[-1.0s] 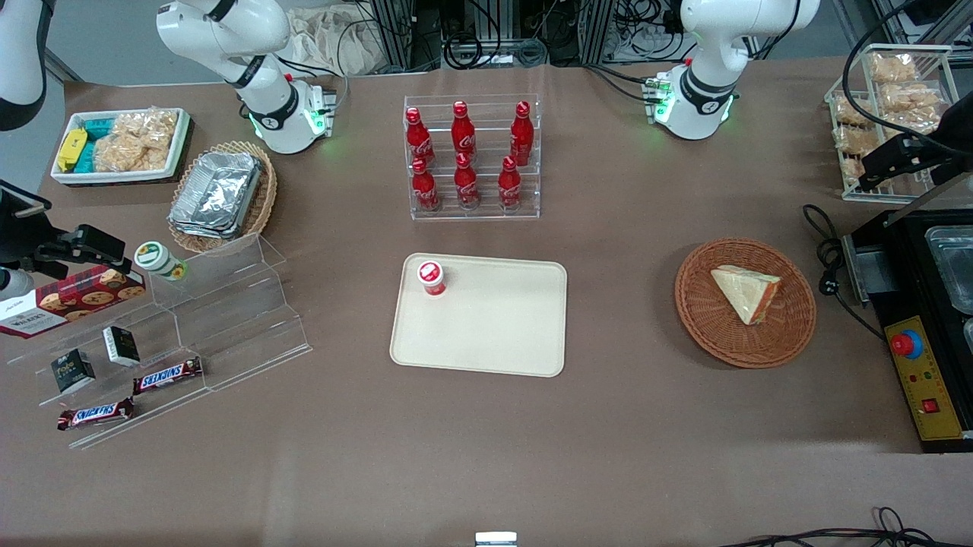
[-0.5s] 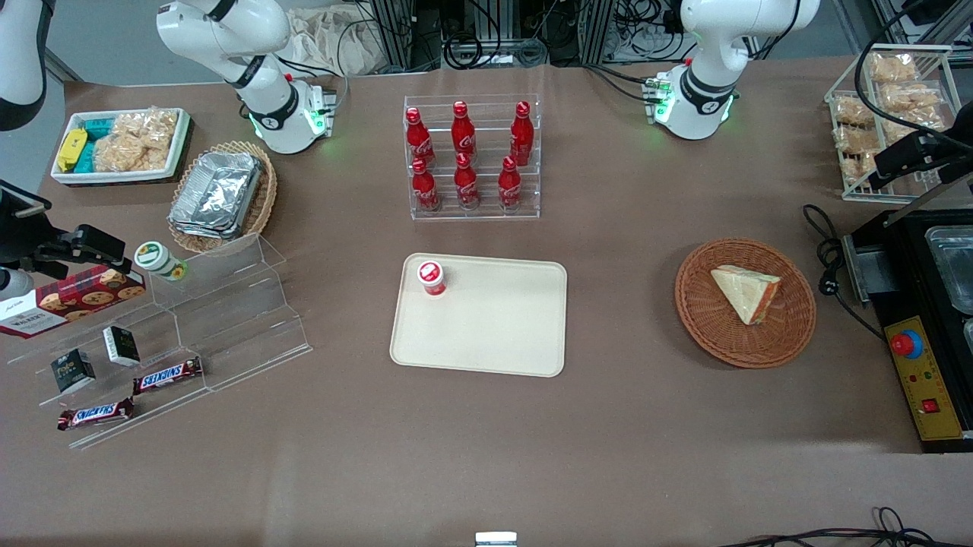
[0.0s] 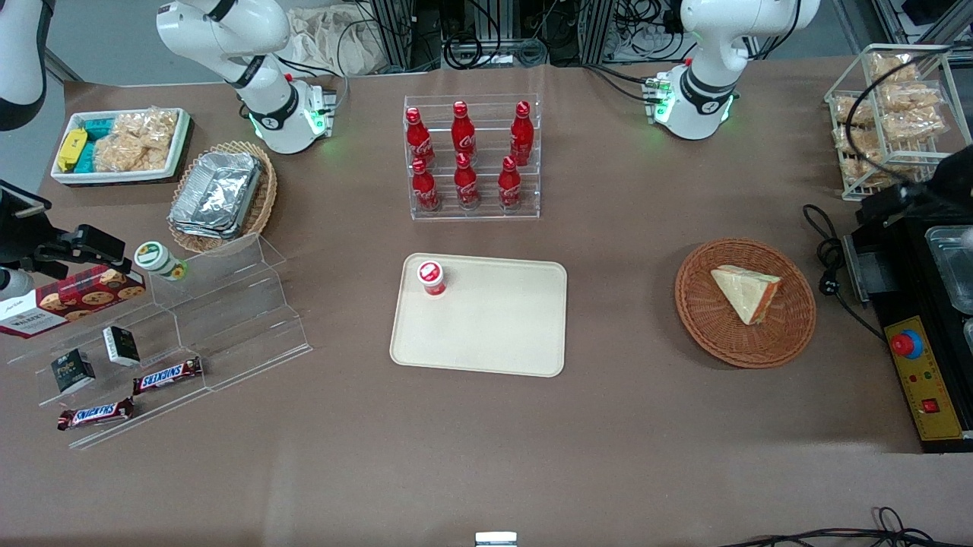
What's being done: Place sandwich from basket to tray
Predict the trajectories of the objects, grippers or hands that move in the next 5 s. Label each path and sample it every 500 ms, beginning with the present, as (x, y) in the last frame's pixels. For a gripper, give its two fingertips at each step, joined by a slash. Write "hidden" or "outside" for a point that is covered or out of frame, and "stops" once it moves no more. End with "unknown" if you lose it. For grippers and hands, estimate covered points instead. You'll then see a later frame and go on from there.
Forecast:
triangular sandwich: (746, 292) (746, 292) (746, 292) (760, 282) (776, 271) (793, 259) hidden hidden hidden hidden hidden
gripper: (860, 228)/(915, 220) (811, 281)/(854, 271) (770, 303)/(806, 290) (743, 306)/(774, 295) (752, 308)/(763, 304) (792, 284)/(802, 283) (769, 217)/(780, 215) (637, 203)/(647, 201) (560, 274)/(568, 273) (546, 318)/(553, 317) (536, 327)/(561, 323)

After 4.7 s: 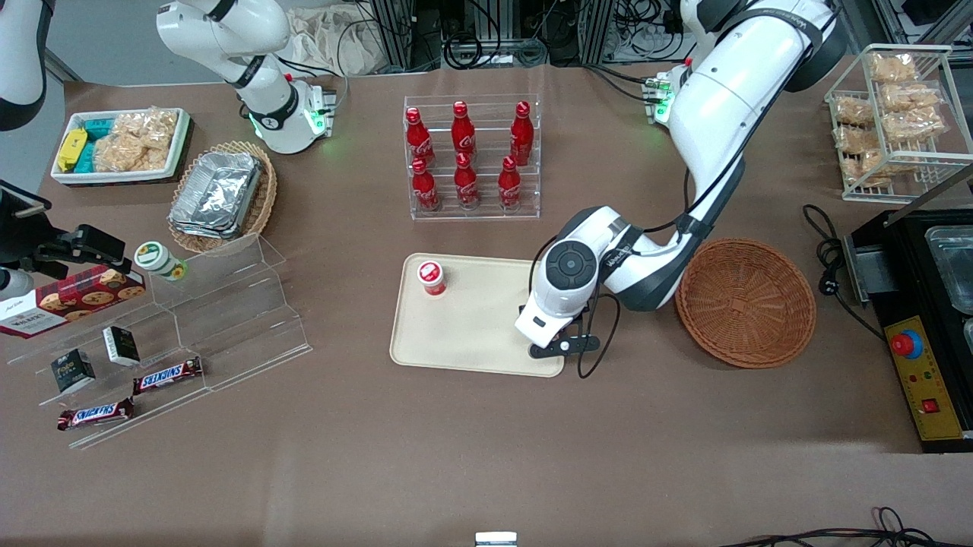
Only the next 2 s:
gripper: (546, 324)/(555, 322) (529, 332)/(566, 325) (549, 333)/(595, 318) (629, 309)/(679, 283) (720, 295)/(775, 274)

